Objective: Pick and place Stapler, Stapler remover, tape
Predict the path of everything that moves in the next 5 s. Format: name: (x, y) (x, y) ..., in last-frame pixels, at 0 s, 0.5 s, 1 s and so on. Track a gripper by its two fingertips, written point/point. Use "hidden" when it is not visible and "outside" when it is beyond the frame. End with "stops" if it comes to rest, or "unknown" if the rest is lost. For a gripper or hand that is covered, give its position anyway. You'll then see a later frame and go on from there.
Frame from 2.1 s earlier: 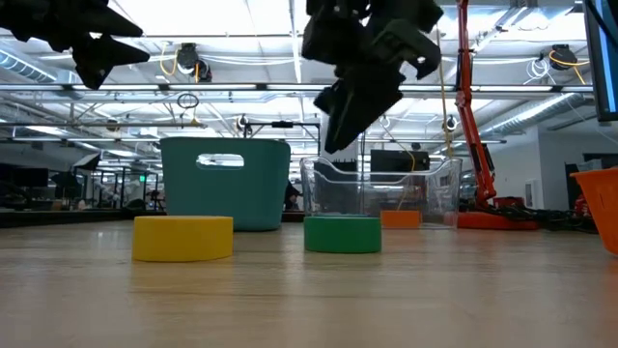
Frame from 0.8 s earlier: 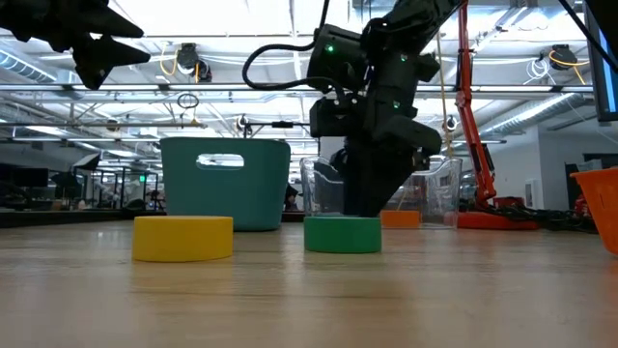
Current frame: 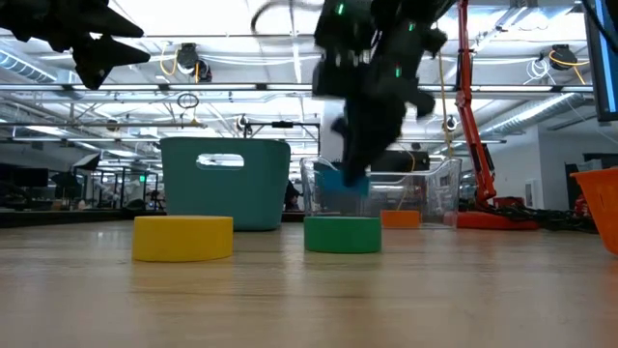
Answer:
blue tape roll: (343, 182) (330, 30) (339, 54) (350, 116) (375, 165) (387, 182) (373, 179) (369, 188) (362, 189) (360, 194) (361, 219)
robot's left gripper: (150, 57)/(143, 35) (150, 58)/(143, 36) (150, 58)/(143, 36) (150, 57)/(144, 35) (151, 56)/(144, 34) (153, 60)/(149, 39) (154, 61)/(151, 41) stops
robot's right gripper: (345, 180)/(343, 180) outside (334, 29)/(336, 30) (340, 118)/(341, 119) (367, 169)/(368, 170) (381, 181)/(382, 182) (365, 176)/(366, 177) (362, 191)/(362, 192) (356, 189)/(356, 190) (356, 188)/(357, 191) (353, 164)/(354, 168)

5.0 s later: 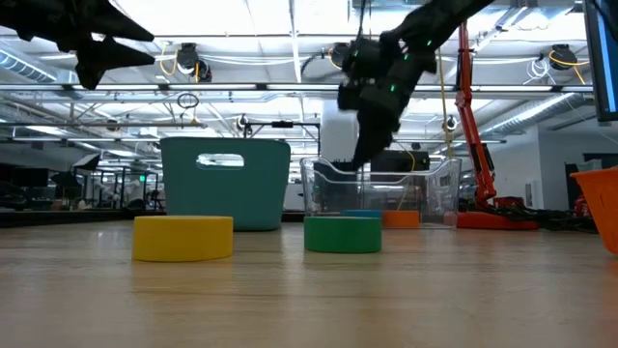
yellow tape roll: (182, 239) (182, 239) (182, 239) (182, 239) (182, 239) (182, 239) (182, 239) (182, 239) (182, 239) (182, 239) (282, 53)
robot's left gripper: (156, 61)/(154, 41) (158, 51)/(157, 29) (171, 28)/(166, 1) (173, 55)/(168, 25) (198, 104)/(204, 81) (214, 163)/(226, 146) (227, 168)/(215, 164) (221, 175)/(207, 171) (224, 210)/(208, 213) (208, 245)/(197, 249) (262, 102)/(263, 96)
robot's right gripper: (353, 164)/(354, 168) (366, 74)/(366, 74) (404, 46)/(404, 47) (433, 68)/(433, 68) (441, 83)/(441, 83) (447, 78)/(447, 78) (448, 81)/(447, 81) (446, 90)/(446, 91) stops

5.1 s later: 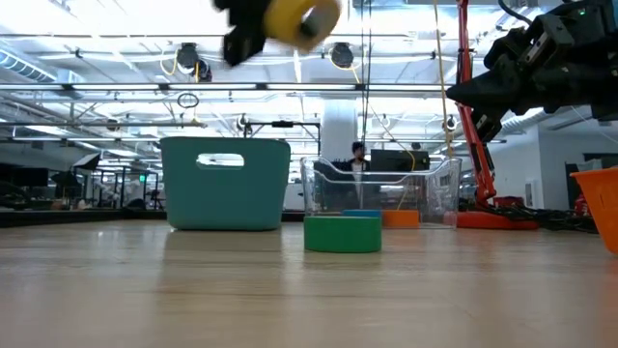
yellow tape roll: (302, 16) (344, 14) (364, 102) (352, 159) (343, 184) (340, 184) (346, 187) (352, 213) (353, 218) stops
robot's left gripper: (302, 54)/(304, 49) (336, 26)/(338, 24) (358, 100)/(361, 100) (354, 153)/(355, 153) (346, 178)/(347, 179) (343, 180)/(344, 181) (348, 176)/(349, 179) (350, 174)/(351, 179) (358, 61)/(366, 58) (315, 25)/(323, 9) (244, 9)/outside
robot's right gripper: (447, 92)/(446, 92) (447, 93)/(446, 93) (447, 101)/(447, 101) (445, 110)/(445, 110) (446, 116)/(446, 116) (446, 116)/(446, 116) (446, 115)/(446, 116) (446, 115)/(446, 116) (442, 86)/(442, 87) (452, 36)/(452, 36) (419, 11)/(419, 11)

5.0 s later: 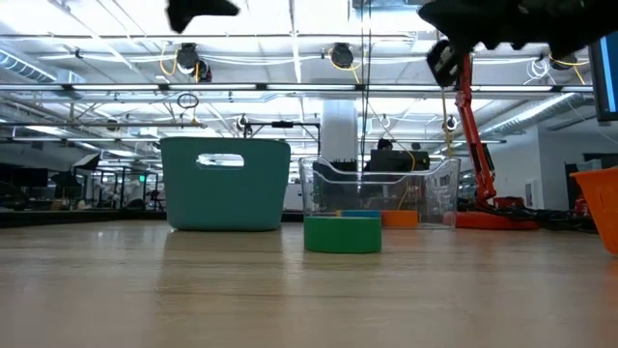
green tape roll: (343, 235) (343, 235) (343, 235) (343, 235) (343, 235) (343, 235) (347, 235) (348, 201) (332, 49) (361, 120) (384, 171)
robot's left gripper: (244, 9)/outside (169, 15)/outside (130, 28)/(110, 1) (121, 42)/(101, 18) (121, 48)/(103, 26) (121, 51)/(102, 29) (121, 55)/(103, 34) (119, 59)/(102, 39) (120, 59)/(103, 39) (120, 59)/(103, 39) (127, 63)/(114, 46)
robot's right gripper: (419, 11)/(419, 11) (359, 34)/(359, 34) (349, 112)/(349, 112) (345, 145)/(350, 160) (348, 163)/(353, 177) (341, 185)/(346, 197) (350, 249)/(356, 257) (344, 211)/(346, 214) (331, 62)/(333, 65) (359, 123)/(360, 124) (379, 176)/(379, 176)

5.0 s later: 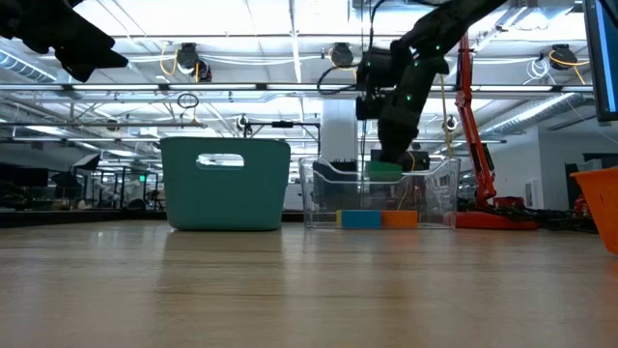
green tape roll: (384, 171) (391, 196) (392, 208) stops
robot's left gripper: (127, 63)/(114, 46) (128, 63)/(115, 46) (128, 63)/(115, 46) (127, 63)/(115, 46) (127, 62)/(115, 44) (124, 48)/(104, 27) (114, 40)/(92, 17) (124, 69)/(103, 49) (126, 74)/(105, 57) (121, 71)/(97, 54) (121, 71)/(97, 54)
robot's right gripper: (379, 176)/(379, 176) (385, 199)/(385, 199) (386, 199)/(385, 198) (378, 180)/(377, 178) (382, 103)/(385, 105) (424, 83)/(422, 95) (457, 65)/(454, 78) (467, 81)/(464, 94) (465, 118)/(465, 129) (461, 127)/(462, 137) (458, 97)/(457, 108)

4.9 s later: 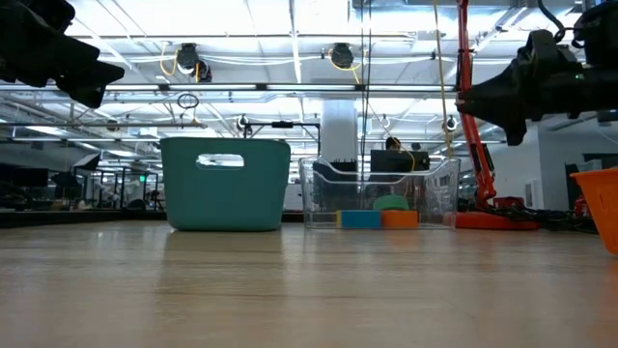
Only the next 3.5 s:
robot's right gripper: (458, 97)/(457, 108) (458, 97)/(457, 107) (459, 108)/(458, 117) (460, 124)/(459, 132) stops

